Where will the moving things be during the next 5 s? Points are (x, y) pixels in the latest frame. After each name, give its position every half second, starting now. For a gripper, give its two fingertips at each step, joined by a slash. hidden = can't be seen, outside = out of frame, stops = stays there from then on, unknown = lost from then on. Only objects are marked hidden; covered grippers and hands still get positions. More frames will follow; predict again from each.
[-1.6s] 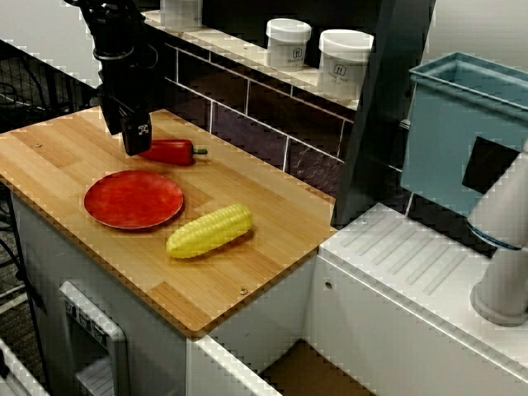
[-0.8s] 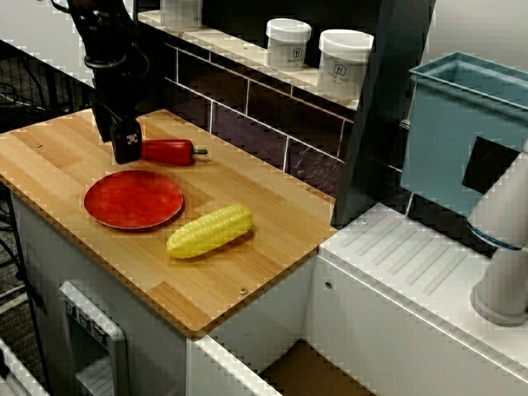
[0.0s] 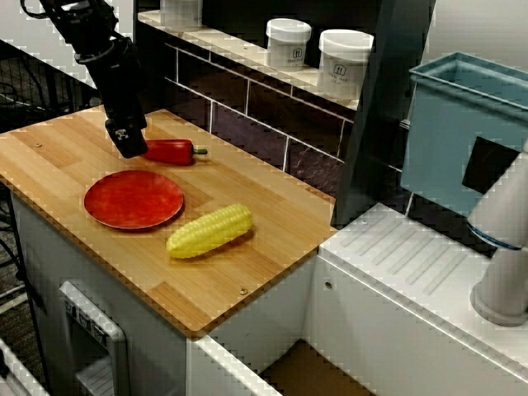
red chili pepper: (165, 151) (165, 151) (165, 151) (165, 151) (165, 151) (165, 151) (165, 151) (161, 152) (155, 153) (132, 133) (114, 128)
black robot gripper: (135, 154)/(125, 135) (145, 149)/(134, 131) (155, 145)/(143, 126) (161, 143)/(151, 125) (165, 144)/(158, 125) (165, 153)/(158, 133) (166, 162)/(158, 141) (163, 168)/(157, 149) (158, 167)/(153, 150) (136, 147)/(129, 131) (119, 142)/(111, 126)

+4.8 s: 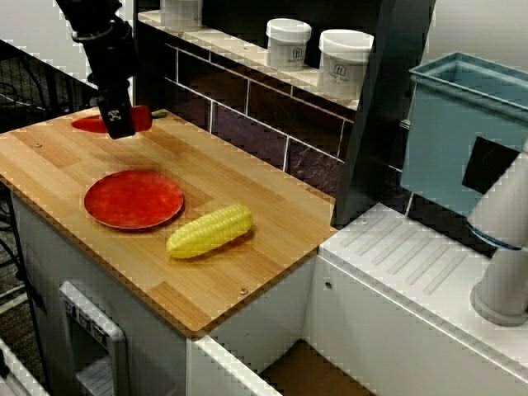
red chili pepper: (118, 121) (108, 137) (98, 154) (102, 168) (119, 181) (124, 190) stops
black robot gripper: (122, 135)/(115, 120) (114, 153)/(105, 136) (105, 170)/(95, 153) (110, 185)/(100, 167) (128, 199)/(119, 180) (133, 200)/(122, 178) (127, 185)/(113, 162) (122, 174)/(106, 154) (134, 170)/(116, 153) (160, 199)/(140, 179) (193, 220)/(165, 198)

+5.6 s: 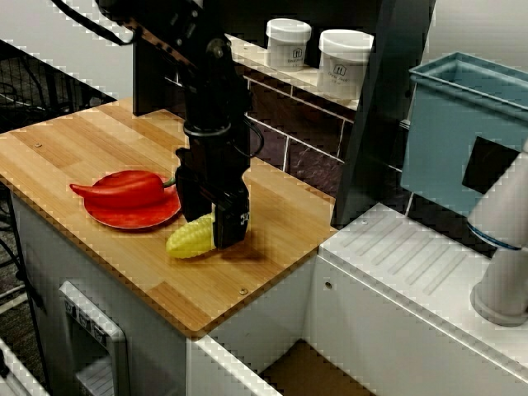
yellow corn cob: (210, 231) (191, 193) (172, 154) (152, 119) (126, 92) (94, 105) (96, 122) (97, 139) stops
black robot gripper: (231, 243)/(196, 217) (213, 207)/(181, 183) (194, 171)/(166, 150) (174, 137)/(149, 118) (146, 112)/(125, 94) (114, 122)/(93, 104) (114, 138)/(91, 118) (115, 154)/(89, 131) (111, 149)/(86, 129) (100, 132)/(78, 121) (82, 120)/(61, 112)

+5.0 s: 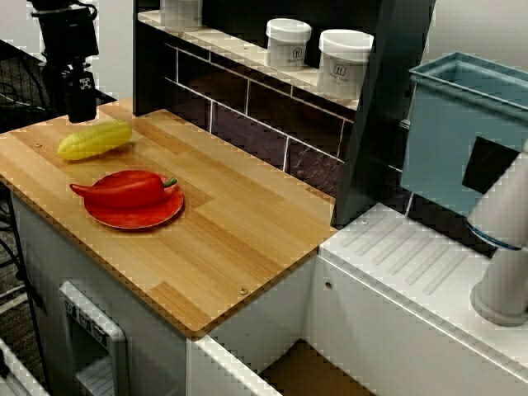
red chili pepper: (125, 191) (125, 191) (125, 191) (129, 191) (133, 191) (138, 191) (131, 183) (125, 165) (137, 146) (164, 167) (198, 181)
black robot gripper: (82, 120)/(61, 112) (74, 142)/(60, 130) (84, 183)/(72, 162) (98, 192)/(87, 170) (112, 201)/(102, 178) (126, 209)/(117, 186) (122, 202)/(114, 181) (117, 180)/(107, 161) (128, 162)/(117, 144) (153, 185)/(144, 165) (186, 200)/(177, 180)

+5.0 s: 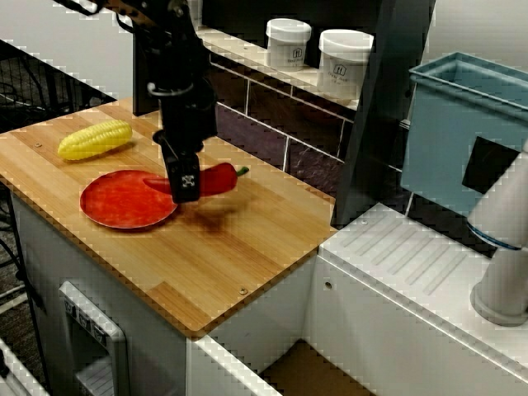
red chili pepper: (198, 181) (218, 200) (224, 203) stops
red plate: (130, 199) (129, 199) (128, 199) (111, 201) stops
black robot gripper: (186, 200)/(177, 180) (208, 219)/(200, 197) (213, 231)/(205, 204) (185, 215)/(173, 191) (148, 177)/(137, 158) (129, 155)/(113, 138) (119, 141)/(99, 123) (111, 132)/(87, 116) (108, 136)/(84, 120) (109, 145)/(83, 128) (112, 163)/(87, 135)

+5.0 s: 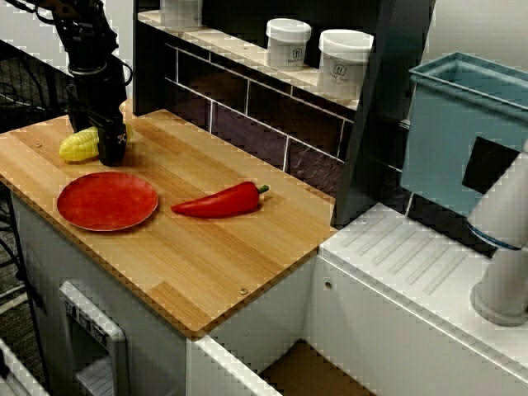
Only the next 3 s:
yellow corn cob: (96, 142) (94, 136) (88, 125) (85, 126) (99, 172) (103, 188) (106, 191)
black robot gripper: (112, 163)/(87, 135) (109, 154)/(85, 133) (102, 145)/(82, 126) (98, 149)/(82, 128) (110, 199)/(96, 175) (112, 211)/(98, 186) (108, 207)/(92, 179)

